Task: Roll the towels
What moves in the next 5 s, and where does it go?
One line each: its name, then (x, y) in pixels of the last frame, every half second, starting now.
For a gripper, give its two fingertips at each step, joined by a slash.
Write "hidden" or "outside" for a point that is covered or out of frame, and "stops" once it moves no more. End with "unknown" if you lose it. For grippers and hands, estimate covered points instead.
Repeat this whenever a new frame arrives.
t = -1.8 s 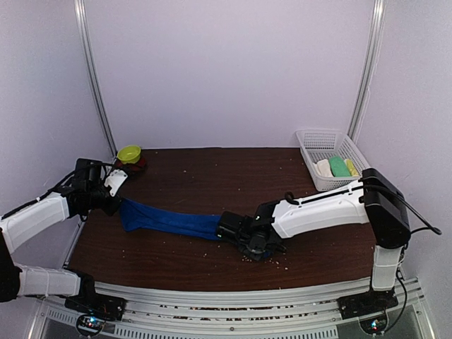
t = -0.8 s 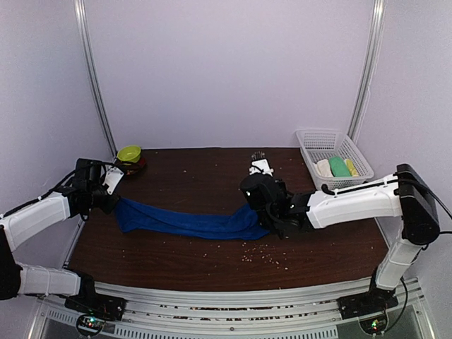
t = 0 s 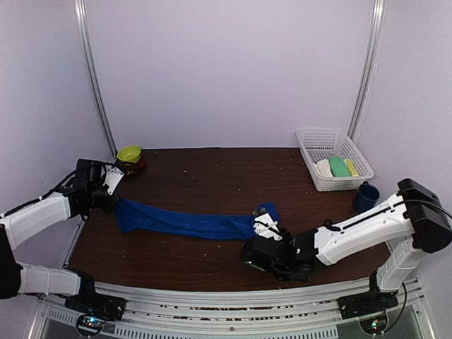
blue towel: (198, 223) (198, 223) (199, 223) (200, 224) (200, 224) (200, 224) (200, 224) (197, 222) (204, 203) (203, 160) (207, 206)
robot's left gripper: (112, 194)/(112, 194) (114, 196)/(114, 196) (117, 199)/(117, 199) (118, 199)/(119, 199) (120, 201)/(120, 201) (121, 201)/(121, 201) (121, 201)/(121, 201) (120, 198)/(120, 198) (97, 149)/(97, 149) (75, 122)/(75, 122) (107, 147)/(107, 147)
robot's right gripper: (258, 239)/(274, 232) (242, 236)/(259, 204) (270, 255)/(262, 223) (282, 260)/(265, 235) (273, 260)/(259, 245) (271, 251)/(261, 240) (270, 248)/(265, 243) (261, 233)/(261, 233) (278, 156)/(278, 156) (327, 124)/(327, 124) (302, 147)/(302, 147)

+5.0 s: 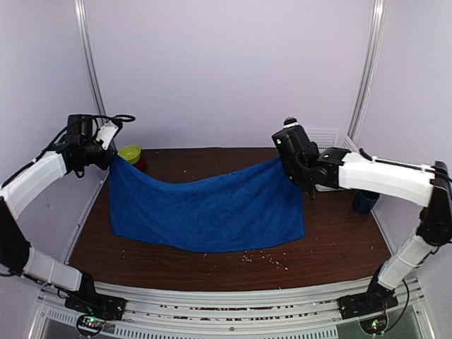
blue towel: (208, 209) (223, 208) stops
robot's left gripper: (110, 151)/(110, 151) (126, 167)/(127, 167) (142, 175)/(144, 176) (145, 191)/(149, 192) (144, 189)/(149, 190) (147, 188)/(152, 188) (149, 189)/(152, 189) (150, 188)/(150, 188) (149, 190)/(150, 190) (162, 192)/(162, 192) (161, 194)/(163, 196)
robot's right gripper: (301, 150)/(301, 150) (290, 157)/(290, 157) (290, 157)/(290, 157) (288, 160)/(288, 160) stops

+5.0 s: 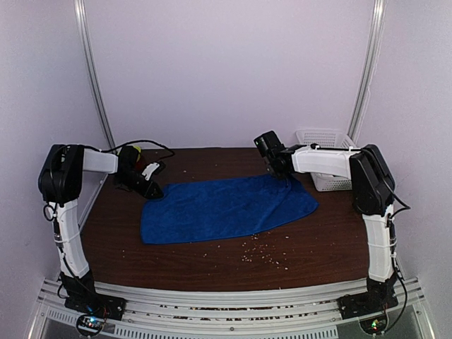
blue towel: (223, 208) (223, 208) (223, 208) (223, 208) (222, 206) (222, 204) (221, 198) (217, 195) (215, 198) (213, 193) (216, 188)
robot's left gripper: (161, 195)/(163, 196) (161, 194)/(165, 196) (164, 196)/(166, 198) (165, 196)/(165, 196) (161, 181)/(161, 181) (148, 175)/(148, 175) (136, 164)/(136, 164) (132, 161)/(132, 161) (118, 148)/(118, 149) (135, 162)/(135, 162) (143, 160)/(143, 160)
robot's right gripper: (286, 161)/(286, 161) (285, 162)/(285, 162) (285, 162)/(285, 162) (285, 162)/(285, 162) (284, 161)/(284, 161) (284, 161)/(284, 161) (297, 142)/(297, 142) (309, 151)/(309, 151) (317, 133)/(317, 133) (287, 156)/(287, 156) (292, 140)/(292, 140)

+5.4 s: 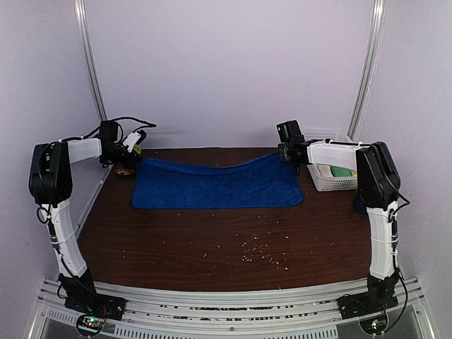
robot's left gripper: (140, 160)/(140, 160) (140, 164)/(142, 165) (141, 166)/(144, 168) (141, 171)/(146, 172) (142, 175)/(145, 176) (144, 179)/(145, 179) (140, 184)/(143, 189) (141, 185)/(144, 194) (140, 189)/(141, 200) (145, 191)/(144, 201) (145, 190)/(144, 199)
robot's right gripper: (294, 149)/(294, 149) (295, 152)/(295, 152) (294, 153)/(294, 153) (291, 155)/(291, 155) (286, 154)/(286, 154) (284, 152)/(284, 152) (283, 154)/(283, 154) stops

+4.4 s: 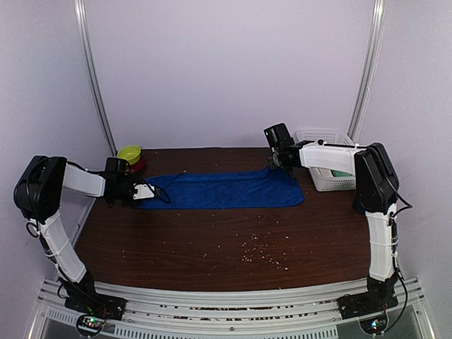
blue towel: (221, 190) (221, 190) (221, 190) (221, 190) (221, 190) (221, 190) (221, 190) (219, 189) (215, 188) (211, 195) (208, 201)
robot's left gripper: (143, 188)/(143, 198) (145, 190)/(144, 198) (145, 182)/(145, 191) (145, 188)/(144, 197) (145, 189)/(144, 197) (145, 190)/(145, 195) (147, 191)/(147, 192) (143, 172)/(143, 173) (125, 148)/(125, 148) (101, 141)/(101, 141) (101, 137)/(101, 137)
robot's right gripper: (281, 156)/(281, 156) (281, 156)/(281, 156) (281, 156)/(281, 156) (281, 156)/(281, 156) (280, 156)/(280, 156) (279, 158)/(279, 158) (278, 158)/(278, 158) (278, 158)/(278, 158) (287, 150)/(287, 150) (305, 142)/(305, 142) (306, 143)/(306, 143)

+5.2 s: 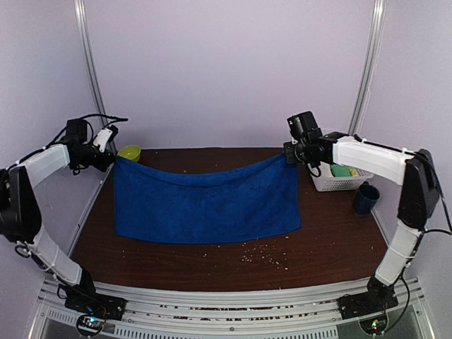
blue towel: (207, 203) (208, 194) (208, 192) (208, 193) (208, 198) (208, 201) (208, 202) stops
robot's left gripper: (114, 159)/(115, 159) (123, 172)/(123, 172) (127, 172)/(127, 172) (122, 170)/(122, 170) (119, 176)/(119, 176) (121, 186)/(121, 186) (121, 192)/(121, 193) (121, 197)/(121, 197) (118, 202)/(119, 202) (118, 202)/(118, 202) (119, 208)/(119, 209)
robot's right gripper: (296, 151)/(296, 151) (284, 151)/(284, 151) (287, 160)/(287, 160) (291, 162)/(291, 162) (293, 169)/(293, 169) (295, 178)/(295, 178) (299, 180)/(299, 180) (299, 187)/(299, 187) (299, 192)/(299, 192) (303, 190)/(303, 190) (303, 195)/(303, 195)

